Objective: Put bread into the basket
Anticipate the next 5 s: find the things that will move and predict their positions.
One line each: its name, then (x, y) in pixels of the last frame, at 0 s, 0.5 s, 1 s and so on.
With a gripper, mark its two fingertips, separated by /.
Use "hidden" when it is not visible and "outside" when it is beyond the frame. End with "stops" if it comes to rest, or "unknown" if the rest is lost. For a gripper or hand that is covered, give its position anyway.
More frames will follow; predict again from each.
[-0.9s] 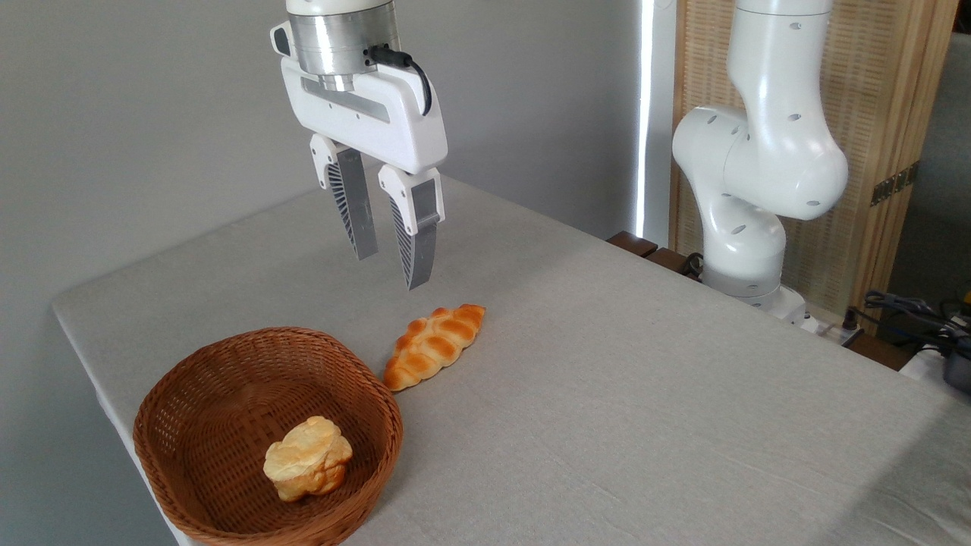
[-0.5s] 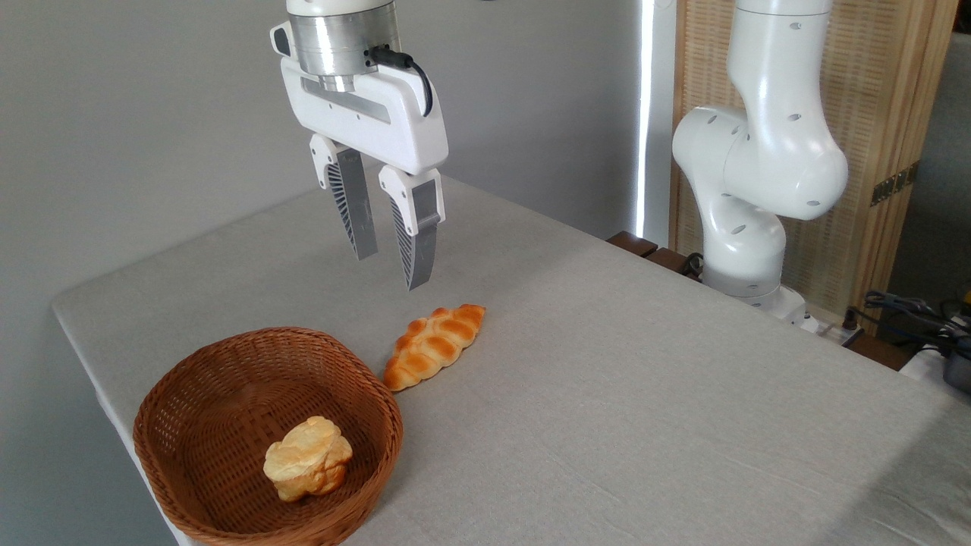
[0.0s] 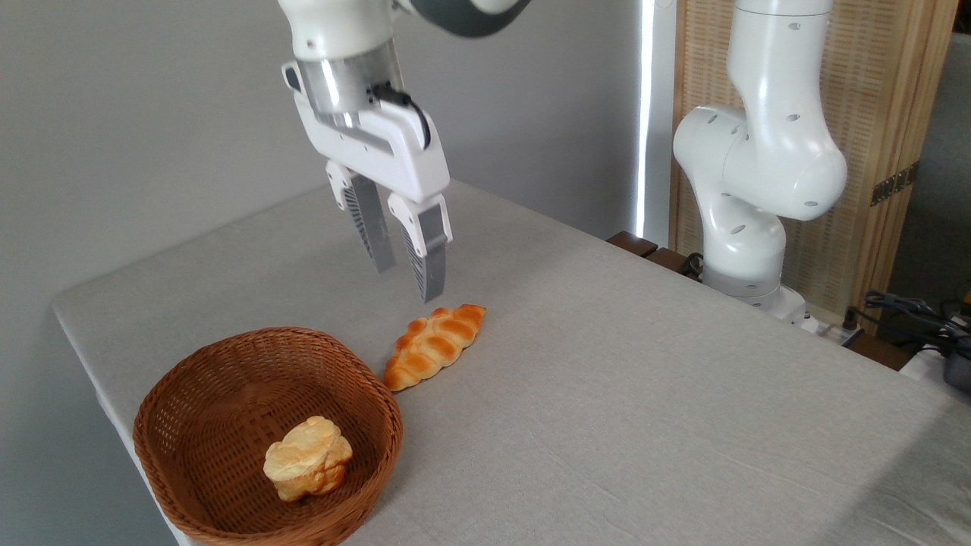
braided bread loaf: (432, 346) (432, 346) (432, 346) (432, 345) (431, 345) (431, 344) (426, 341) (404, 297) (325, 356) (247, 414) (258, 416)
robot gripper: (385, 270)/(431, 300) (396, 298)/(440, 326) (406, 325)/(450, 351) (409, 332)/(450, 356) (409, 333)/(448, 355) (413, 335)/(443, 353) (408, 331)/(431, 344) (387, 282)/(410, 294) (310, 294)/(336, 315) (232, 306)/(262, 335) (267, 285)/(304, 315)

